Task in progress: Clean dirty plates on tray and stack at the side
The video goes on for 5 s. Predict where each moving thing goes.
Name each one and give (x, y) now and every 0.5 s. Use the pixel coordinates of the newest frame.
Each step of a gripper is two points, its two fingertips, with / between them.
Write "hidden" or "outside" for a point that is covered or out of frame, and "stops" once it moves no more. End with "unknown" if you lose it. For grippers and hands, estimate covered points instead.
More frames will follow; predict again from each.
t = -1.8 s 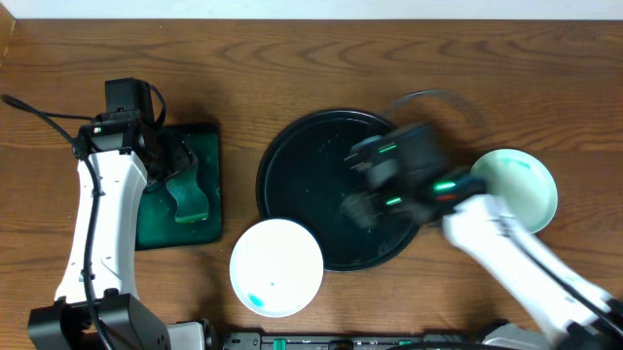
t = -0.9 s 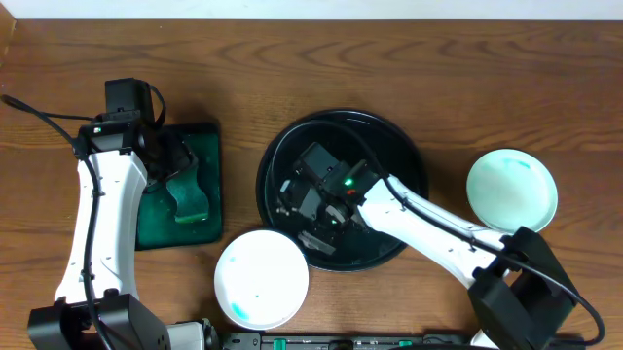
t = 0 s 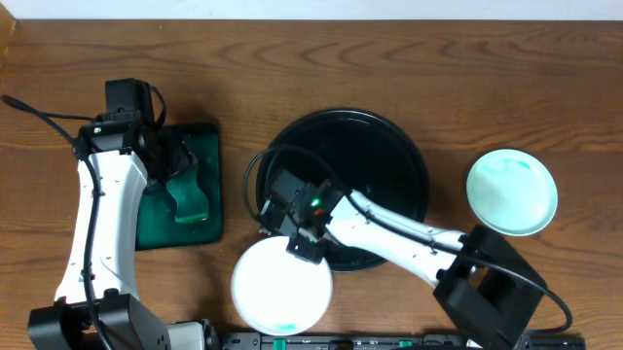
white plate: (281, 286) (331, 207) (340, 190) (342, 191) (342, 191) (342, 191) (342, 191) (335, 191) stops
green sponge: (187, 193) (187, 193) (187, 194) (187, 195) (185, 195) (183, 194) (182, 187) (253, 172) (298, 182) (331, 179) (345, 185)
robot's left gripper: (151, 177)/(187, 157) (151, 177)/(187, 157) (157, 190)/(189, 169) (184, 195)/(189, 191) (173, 206)/(198, 193) (198, 198)/(200, 197) (180, 179)/(182, 177) (248, 163)/(250, 162) (320, 189)/(322, 189) (331, 179)/(333, 178) (362, 192)/(364, 191)
robot's right gripper: (304, 245)/(304, 245) (372, 175)/(372, 175) (378, 169)/(389, 168) (378, 175)/(390, 174) (378, 175)/(391, 174) (378, 175)/(392, 174) (374, 183)/(388, 181) (371, 184)/(371, 184) stops

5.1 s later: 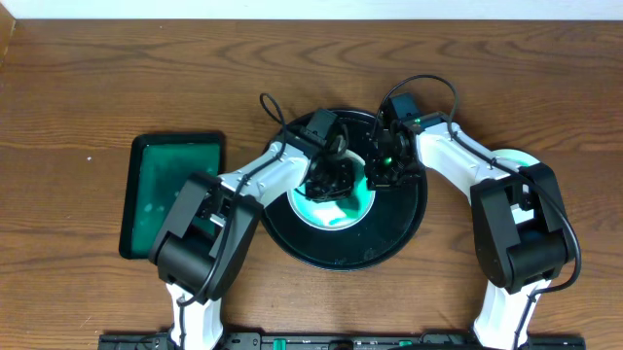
white plate: (331, 189) (330, 188) (330, 187) (329, 187) (329, 187) (337, 189) (355, 180) (381, 175) (391, 179) (388, 181) (380, 178)
green sponge: (347, 187) (346, 186) (346, 185) (346, 184) (262, 172) (201, 180) (192, 200) stops
round black tray: (342, 190) (341, 189) (340, 188) (340, 188) (340, 188) (348, 190) (355, 193) stops
robot's left gripper: (355, 194)/(357, 193) (313, 190)/(316, 190) (301, 184)/(303, 183) (354, 185)/(356, 185) (294, 183)/(297, 182) (185, 178)/(188, 176) (168, 199)/(199, 182) (157, 185)/(192, 165) stops
robot's right gripper: (370, 188)/(370, 188) (369, 189)/(369, 189) (369, 190)/(369, 190) (369, 191)/(369, 191) (369, 191)/(369, 191) (373, 191)/(373, 191) (395, 151)/(395, 151) (374, 147)/(374, 147) (412, 147)/(433, 145) (426, 174)/(436, 176) (418, 180)/(418, 180)

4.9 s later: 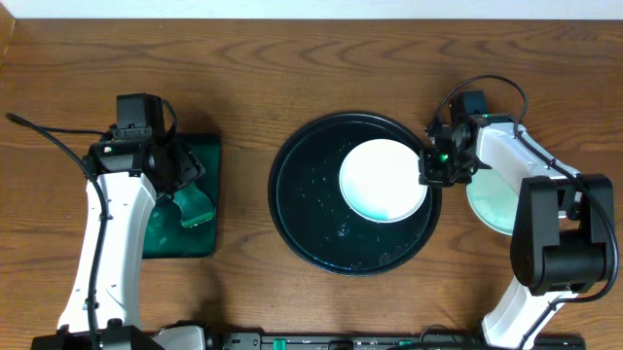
white plate: (384, 181) (368, 169) (358, 158) (360, 156) (376, 149) (467, 166) (516, 180) (513, 187) stops
robot's right gripper: (420, 181)/(420, 181) (409, 155)/(409, 155) (391, 147)/(391, 147) (386, 149)/(386, 149) (402, 146)/(402, 146) (522, 169)/(522, 169) (536, 207)/(547, 226) (474, 176)/(516, 184) (470, 199)/(521, 196) (458, 224)/(516, 212) (451, 206)/(504, 197)

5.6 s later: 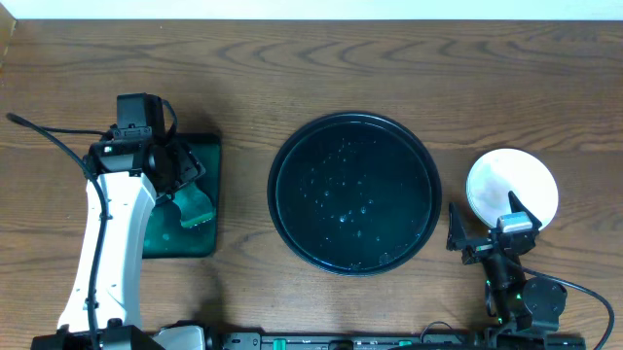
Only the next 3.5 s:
robot's left gripper: (158, 185)/(193, 164) (161, 198)/(198, 177) (164, 186)/(204, 176) (179, 209)/(218, 204) (176, 199)/(216, 196) stops

